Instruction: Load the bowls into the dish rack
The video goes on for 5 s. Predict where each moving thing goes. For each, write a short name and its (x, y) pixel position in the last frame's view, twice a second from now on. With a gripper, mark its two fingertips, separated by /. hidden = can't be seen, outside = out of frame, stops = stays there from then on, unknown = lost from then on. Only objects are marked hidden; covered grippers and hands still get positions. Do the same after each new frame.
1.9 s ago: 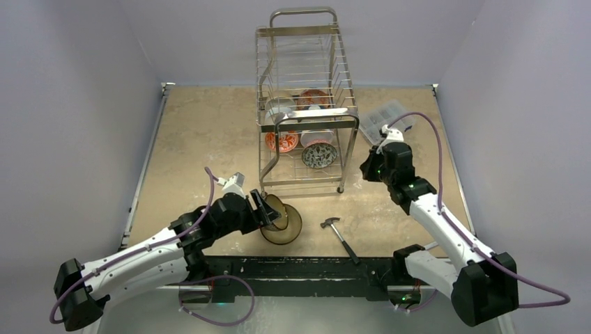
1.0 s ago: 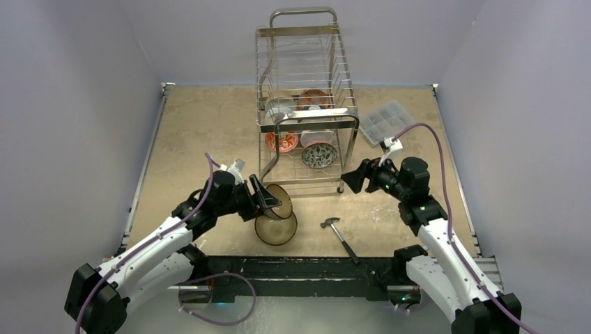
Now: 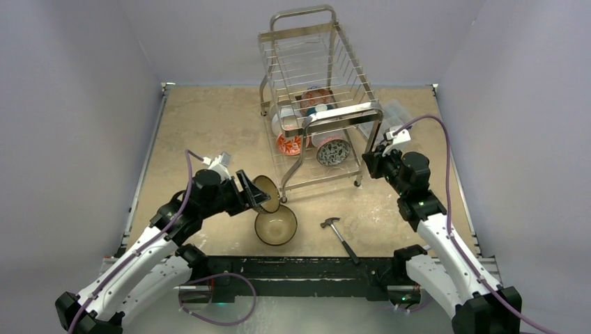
small brown bowl: (265, 194) (262, 188) (268, 171) (276, 158) (286, 163) (294, 148) (296, 145) (296, 147) (294, 151) stops
robot's left gripper: (255, 202)/(269, 196) (250, 194)/(266, 190) (252, 170)/(269, 168) (263, 162)/(278, 161) (282, 142)/(283, 142) (281, 142)/(284, 143) (280, 149)/(290, 147) (282, 151)/(288, 148) (282, 157)/(283, 156) (284, 155)/(286, 155) (273, 148)/(275, 148)

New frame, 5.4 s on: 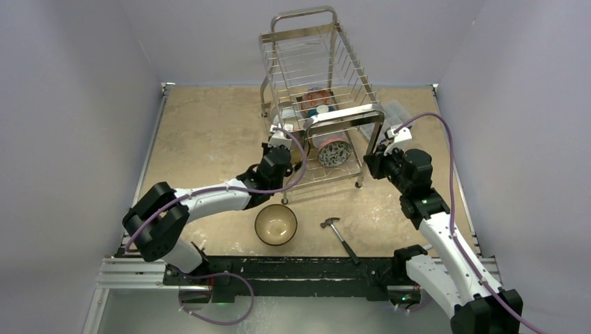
small brown bowl: (292, 153) (291, 152) (291, 153) (293, 155) (293, 159) (288, 163) (287, 164) (286, 166) stops
large brown bowl: (275, 225) (275, 225) (275, 225) (275, 225) (275, 227) (274, 230) (274, 230) (274, 230) (274, 230) (273, 234) (272, 237)
metal dish rack: (318, 107) (318, 107) (318, 107) (317, 109) (315, 113) (313, 115) (313, 115) (313, 115) (314, 116) (320, 123) (326, 130)
black and white patterned bowl: (334, 153) (334, 153) (334, 154) (333, 157) (330, 161) (329, 165) (329, 165) (329, 165) (329, 166) (332, 175) (334, 184)
robot's left gripper: (276, 144)/(278, 145) (276, 145)/(277, 145) (276, 144)/(278, 144) (278, 149)/(280, 149) (274, 154)/(276, 154) (268, 159)/(270, 159) (268, 161)/(270, 161) (266, 162)/(268, 163) (263, 166)/(265, 166) (262, 166)/(263, 167) (266, 165)/(268, 165)
robot's right gripper: (364, 156)/(366, 155) (364, 156)/(366, 155) (364, 156)/(366, 155) (366, 155)/(368, 155) (346, 172)/(363, 166) (346, 178)/(365, 171) (371, 162)/(393, 164) (370, 145)/(388, 155) (349, 140)/(363, 140) (343, 167)/(354, 158) (332, 169)/(340, 162)

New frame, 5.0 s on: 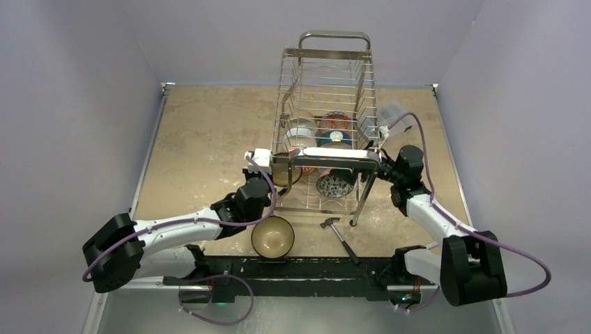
small brown bowl: (285, 170) (290, 170) (294, 172) (299, 176) (300, 176) (301, 175) (301, 175) (302, 177) (302, 179) stops
robot's left gripper: (267, 164)/(269, 164) (273, 163)/(275, 164) (279, 162)/(281, 162) (286, 164)/(288, 165) (283, 165)/(285, 166) (277, 163)/(289, 169) (266, 158)/(287, 167) (260, 160)/(286, 166) (257, 164)/(282, 169) (255, 167)/(280, 170) (260, 175)/(281, 177)
robot's right gripper: (331, 170)/(338, 162) (316, 170)/(321, 161) (306, 172)/(309, 161) (302, 171)/(304, 161) (299, 170)/(302, 163) (299, 167)/(306, 158) (302, 168)/(309, 158) (300, 174)/(307, 162) (305, 160)/(305, 160) stops

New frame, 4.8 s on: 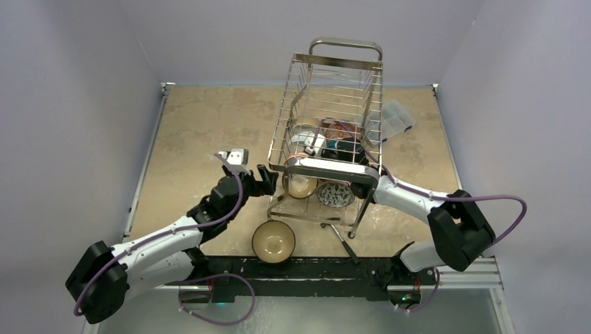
small brown bowl: (300, 183) (301, 185) (301, 186) (300, 186) (299, 187) (299, 188) (303, 195) (311, 206) (312, 208) (313, 207) (301, 203)
metal dish rack: (327, 138) (329, 140) (331, 142) (331, 143) (332, 143) (333, 144) (336, 146) (339, 148) (342, 149) (344, 149) (336, 148)
black and white patterned bowl: (335, 194) (337, 196) (338, 198) (339, 199) (339, 200) (340, 201) (343, 203) (346, 205) (347, 206) (348, 207) (338, 206)
robot's left gripper: (255, 172)/(278, 173) (270, 179)/(287, 181) (278, 170)/(289, 173) (289, 175)/(297, 177) (293, 175)/(299, 176) (296, 178)/(301, 179) (296, 175)/(298, 175) (295, 171)/(296, 171) (282, 165)/(289, 167) (292, 177)/(298, 177) (292, 171)/(295, 171)
robot's right gripper: (303, 164)/(303, 164) (303, 165)/(303, 165) (304, 167)/(304, 167) (303, 166)/(303, 166) (302, 165)/(302, 165) (303, 165)/(303, 165) (303, 169)/(308, 161) (303, 177)/(312, 164) (305, 183)/(320, 169) (306, 184)/(321, 170) (317, 176)/(317, 176)

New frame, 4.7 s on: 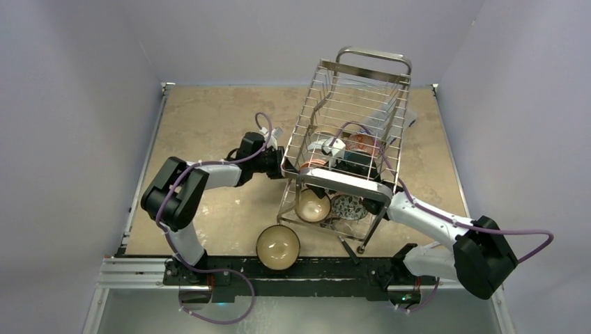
small brown bowl: (313, 206) (291, 200) (289, 202) (275, 197) (276, 197) (277, 198) (278, 196) (279, 193) (279, 192) (280, 192) (276, 188)
metal dish rack: (344, 149) (328, 147) (327, 148) (306, 141) (306, 142) (307, 142) (306, 139) (304, 135) stops
hammer: (342, 239) (332, 245) (331, 245) (322, 246) (322, 246) (321, 246) (325, 244) (331, 242) stops
black and white patterned bowl: (348, 207) (329, 206) (330, 207) (314, 199) (315, 200) (316, 200) (317, 196) (317, 190) stops
robot's left gripper: (296, 175)/(299, 174) (281, 168)/(285, 167) (275, 172)/(278, 171) (263, 167)/(266, 166) (265, 168)/(269, 167) (265, 169)/(268, 168) (265, 168)/(268, 167) (256, 169)/(264, 166) (256, 170)/(266, 168) (266, 189)/(273, 187) (267, 190)/(268, 189)
robot's right gripper: (308, 182)/(321, 170) (315, 172)/(315, 172) (314, 173)/(314, 173) (312, 168)/(312, 168) (328, 164)/(328, 164) (345, 162)/(355, 163) (343, 167)/(345, 168) (339, 153)/(346, 155) (345, 139)/(362, 141) (341, 157)/(356, 159) (341, 157)/(355, 159)

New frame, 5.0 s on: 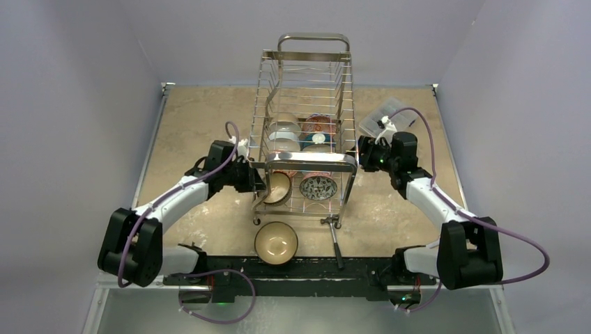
small brown bowl: (275, 188) (270, 173) (275, 179) (278, 181) (277, 178) (277, 176) (279, 176) (285, 174) (290, 173) stops
metal dish rack: (304, 133) (304, 133) (304, 133) (304, 133) (304, 133) (305, 131) (307, 127) (313, 126) (318, 126) stops
hammer: (333, 241) (333, 241) (333, 241) (333, 241) (333, 241) (337, 238) (344, 232) stops
black and white patterned bowl: (318, 187) (318, 187) (318, 187) (318, 187) (318, 187) (319, 185) (322, 180) (329, 179) (334, 179) stops
robot's left gripper: (266, 188)/(267, 188) (259, 166)/(261, 167) (261, 165)/(263, 166) (264, 167)/(266, 168) (262, 163)/(263, 164) (262, 163)/(263, 164) (264, 164)/(266, 165) (271, 163)/(272, 164) (279, 165)/(280, 166) stops
robot's right gripper: (341, 157)/(355, 159) (341, 159)/(355, 159) (341, 160)/(356, 160) (341, 167)/(355, 168) (339, 170)/(347, 171) (340, 167)/(340, 167) (341, 160)/(341, 160) (344, 159)/(344, 159) (346, 157)/(347, 157) (346, 157)/(347, 157) (343, 148)/(356, 150)

